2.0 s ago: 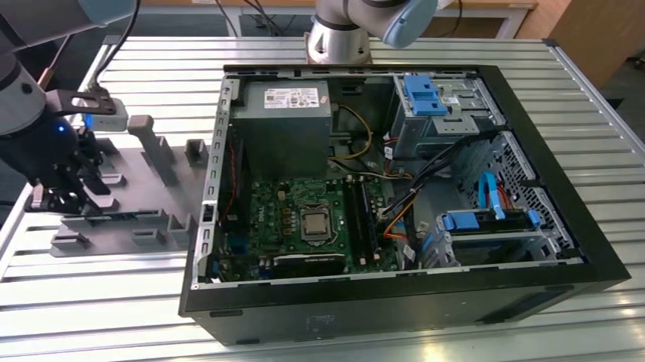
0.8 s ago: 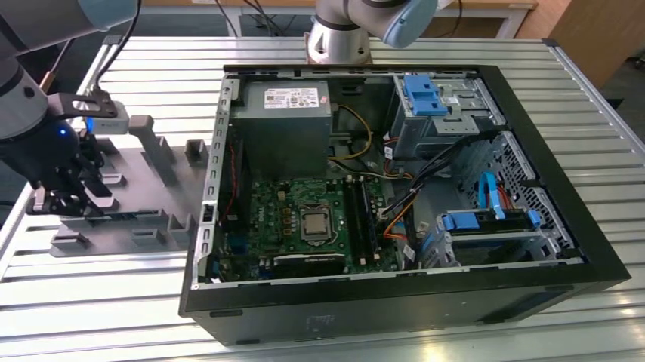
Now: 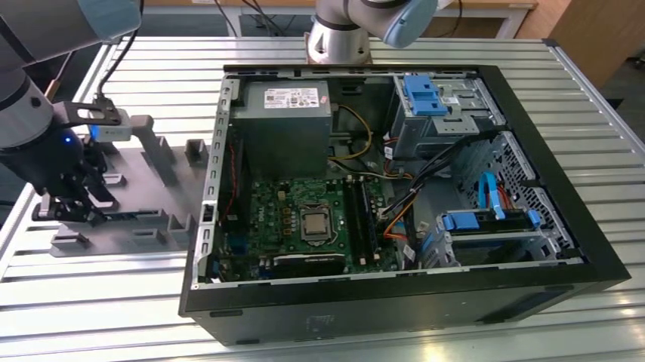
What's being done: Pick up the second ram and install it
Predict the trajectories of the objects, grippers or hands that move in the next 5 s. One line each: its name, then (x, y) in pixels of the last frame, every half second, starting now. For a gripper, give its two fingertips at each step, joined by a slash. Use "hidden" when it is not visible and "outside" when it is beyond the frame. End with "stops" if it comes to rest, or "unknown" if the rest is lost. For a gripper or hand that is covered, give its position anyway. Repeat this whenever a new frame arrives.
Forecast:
gripper: (109, 203)/(102, 222) (111, 205)/(104, 224) (112, 207)/(106, 225) (112, 210)/(107, 224) (112, 210)/(108, 224) (114, 210)/(109, 224) (114, 211)/(109, 223) (113, 213)/(110, 222) stops

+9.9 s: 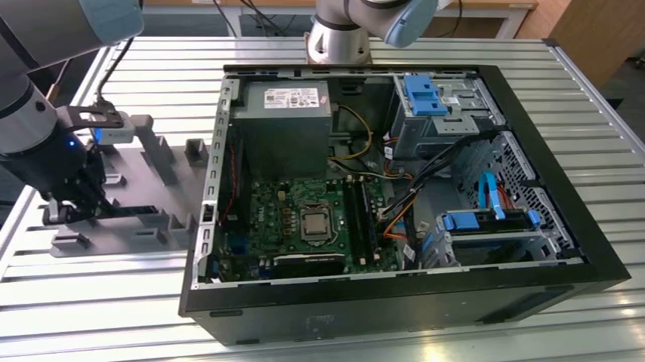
green RAM stick: (107, 212) (105, 211) (104, 209) (103, 207) (101, 206) (100, 204) (98, 202) (96, 200) (94, 198) (93, 196) (91, 194)
gripper: (108, 214)/(107, 217) (106, 213)/(106, 215) (105, 211)/(104, 214) (103, 210)/(102, 212) (101, 208)/(101, 210) (99, 206)/(99, 208) (97, 203)/(97, 206) (95, 201)/(95, 204) (93, 199)/(93, 201) (91, 197)/(91, 199) (90, 195)/(89, 198)

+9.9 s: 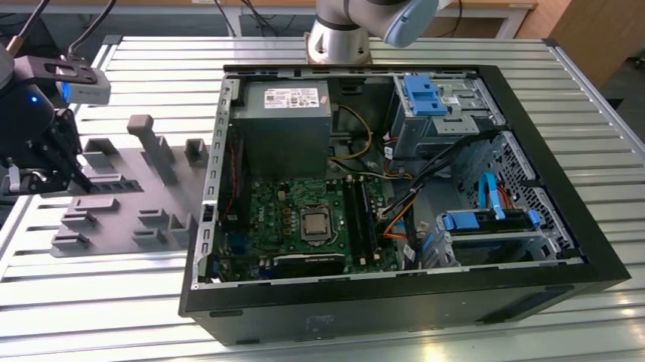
green RAM stick: (87, 189) (86, 188) (85, 187) (84, 186) (82, 185) (82, 183) (81, 182) (80, 181) stops
gripper: (86, 191)/(85, 194) (85, 191)/(85, 193) (85, 189)/(84, 192) (83, 188)/(83, 191) (82, 187)/(81, 190) (81, 186)/(80, 188) (80, 184)/(79, 187) (79, 183)/(78, 186) (78, 182)/(77, 184) stops

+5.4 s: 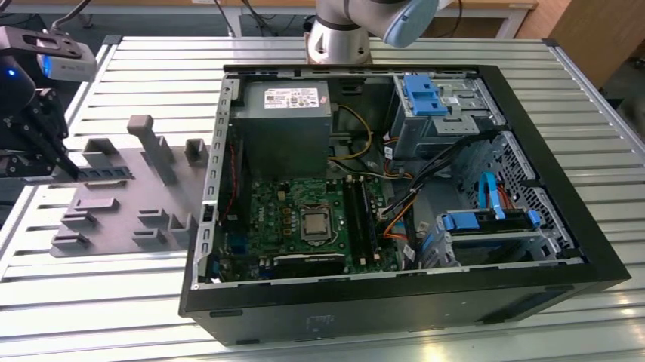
green RAM stick: (76, 176) (74, 175) (73, 173) (72, 171) (70, 170) (69, 168) (67, 166) (66, 164) (64, 162) stops
gripper: (74, 178)/(73, 181) (73, 177)/(72, 179) (71, 176)/(71, 178) (70, 174)/(69, 177) (69, 172)/(68, 175) (67, 171)/(66, 173) (65, 169)/(64, 171) (64, 167)/(62, 169) (62, 165)/(61, 168) stops

